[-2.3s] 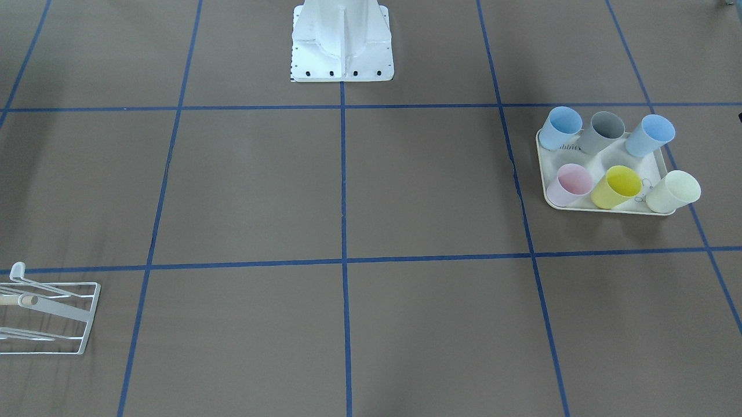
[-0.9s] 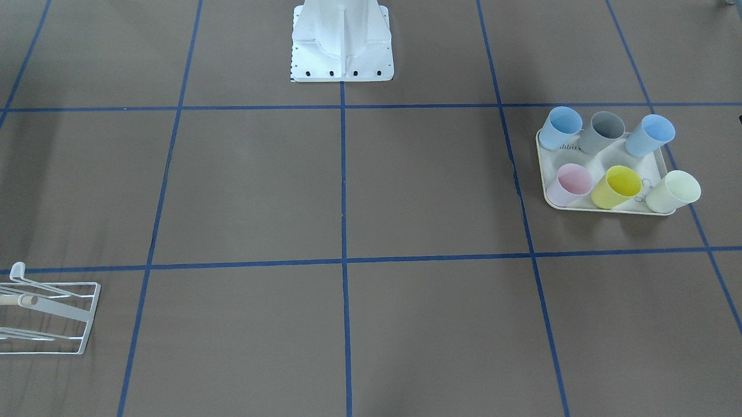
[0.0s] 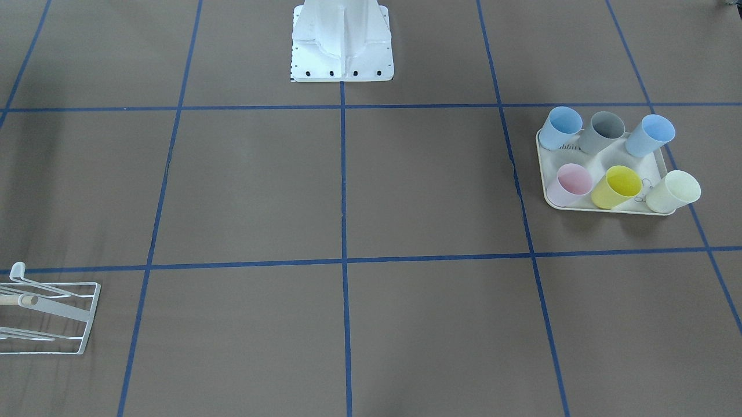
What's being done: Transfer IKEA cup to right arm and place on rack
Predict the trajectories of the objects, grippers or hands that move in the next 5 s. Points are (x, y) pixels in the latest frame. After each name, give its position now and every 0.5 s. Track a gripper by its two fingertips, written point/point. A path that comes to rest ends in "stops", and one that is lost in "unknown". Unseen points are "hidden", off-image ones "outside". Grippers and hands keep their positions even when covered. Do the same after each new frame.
cream white cup: (672, 192) (672, 192) (672, 192) (672, 192) (672, 192) (670, 191) (670, 189) (659, 180) (627, 159) (594, 138) (499, 119)
robot's left gripper: outside outside outside/(723, 186) (739, 213)/(692, 195) (720, 202)/(677, 183) (703, 195)/(679, 184) (687, 192)/(686, 191) (722, 197)/(721, 197) outside (686, 151)/(685, 151) (524, 126)/(524, 125)
robot's right gripper: outside outside (45, 146)/outside (98, 126)/(53, 151) (103, 127)/(58, 151) (103, 127)/(58, 151) (103, 127)/(58, 151) (104, 129)/(58, 153) (118, 136)/(69, 165) (187, 138)/(145, 177) (266, 135)/(233, 174)

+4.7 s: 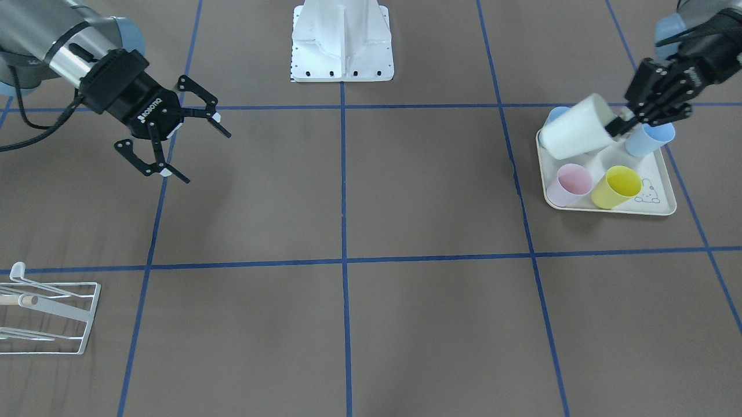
cream white cup: (579, 127) (437, 113) (388, 108) (344, 104) (340, 106) (337, 108) (334, 106) (333, 107) (334, 110) (335, 113) (312, 142)
robot's left gripper: (608, 135)/(608, 134) (459, 121)/(458, 120) (392, 110)/(391, 109) (370, 114)/(369, 113) (365, 121)/(365, 120) (362, 115)/(361, 115) (359, 113)/(359, 112) (361, 113)/(360, 112) (362, 114)/(361, 113) (370, 116)/(355, 102) (441, 146)/(414, 121)
robot's right gripper: (229, 138)/(191, 179) (299, 124)/(271, 162) (334, 107)/(310, 142) (340, 103)/(317, 137) (341, 101)/(319, 136) (341, 104)/(317, 139) (341, 105)/(318, 139) (342, 106)/(321, 137) (342, 108)/(324, 135) (340, 111)/(324, 136) (321, 130)/(302, 153)

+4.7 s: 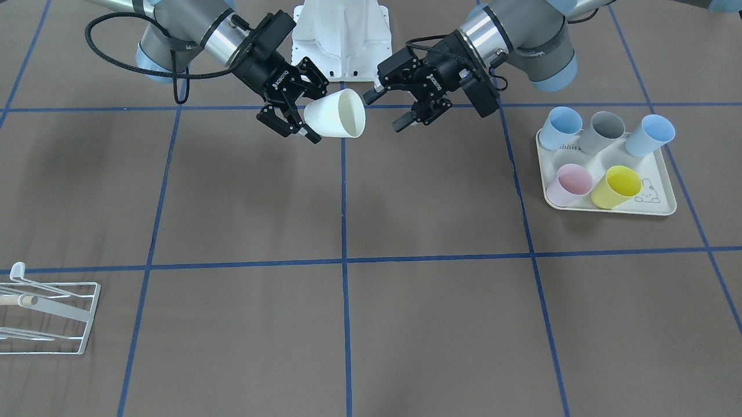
cream white cup: (335, 115) (290, 168) (185, 197) (117, 211) hidden hidden hidden hidden hidden hidden hidden
robot's left gripper: (392, 126)/(367, 102) (510, 162)/(480, 137) (653, 170)/(614, 144) (691, 163)/(648, 138) outside/(698, 131) outside/(709, 126) outside/(705, 121) stops
robot's right gripper: (336, 115)/(319, 139) (296, 159)/(273, 180) (209, 200)/(177, 216) (30, 211)/outside outside outside outside outside outside outside outside

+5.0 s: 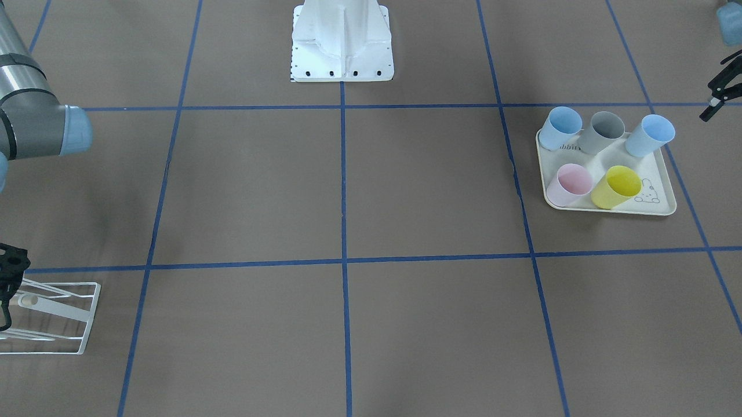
robot's left gripper: outside/(704, 121) outside/(704, 121) outside/(704, 121) outside/(715, 129) outside/(704, 143) (700, 179)/(657, 166) (664, 191)/(624, 180) (661, 195)/(625, 186) (643, 195)/(623, 190) (635, 193)/(627, 190) (634, 189)/(633, 189)
robot's right gripper: outside outside outside (35, 278)/outside (135, 211)/(86, 250) (189, 174)/(143, 211) (194, 169)/(149, 206) (193, 169)/(148, 206) (194, 170)/(150, 206) (196, 170)/(152, 206) (201, 169)/(158, 205)

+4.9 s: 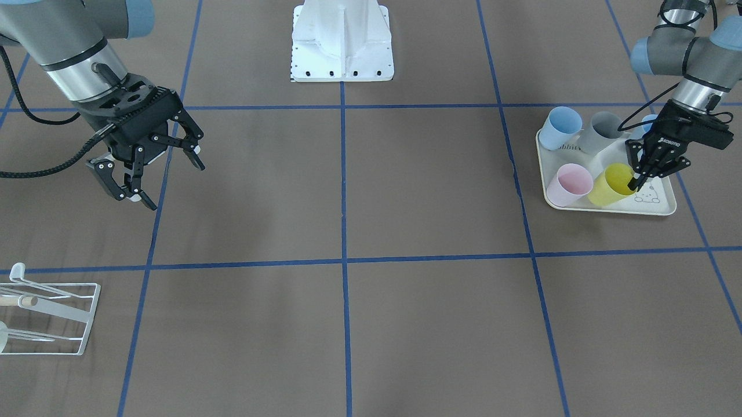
yellow cup: (612, 185) (616, 153) (619, 120) (517, 88) (421, 83) (385, 91) (372, 103) (369, 108) stops
robot's left gripper: (633, 189)/(632, 189) (664, 179)/(663, 178) (672, 133)/(671, 132) (541, 100)/(541, 99) (433, 93)/(432, 93) (403, 109)/(402, 109) (392, 116)/(391, 115) (391, 122)/(390, 121) (393, 123)/(392, 122) (392, 122)/(392, 122) (397, 125)/(386, 115)
robot's right gripper: (199, 169)/(156, 205) (218, 164)/(177, 200) (263, 162)/(225, 195) (299, 158)/(268, 190) (331, 140)/(305, 172) (351, 119)/(328, 152) (368, 103)/(347, 137) (370, 99)/(350, 134) (370, 99)/(349, 134) (371, 102)/(351, 133) (370, 107)/(355, 132)

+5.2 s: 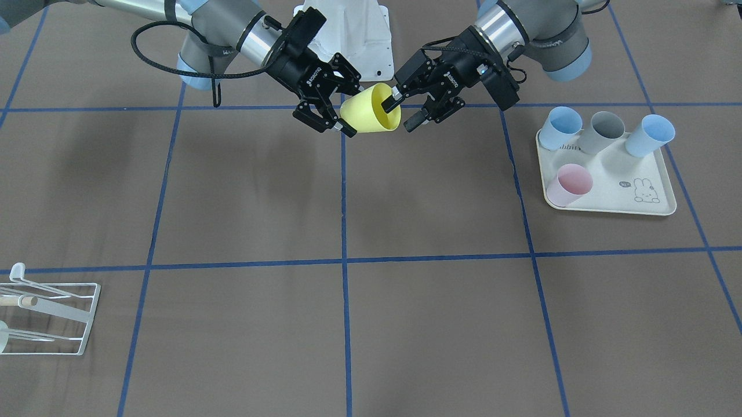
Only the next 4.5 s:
yellow cup: (371, 109) (358, 119) (296, 158) (234, 198) (107, 244) (23, 273) hidden hidden hidden hidden
robot's left gripper: (403, 127)/(386, 112) (469, 146)/(440, 122) (612, 167)/(572, 145) (711, 160)/(660, 141) stops
robot's right gripper: (370, 107)/(355, 132) (363, 114)/(347, 139) (330, 154)/(308, 177) (244, 186)/(217, 207) (94, 228)/(61, 252) outside outside outside outside outside

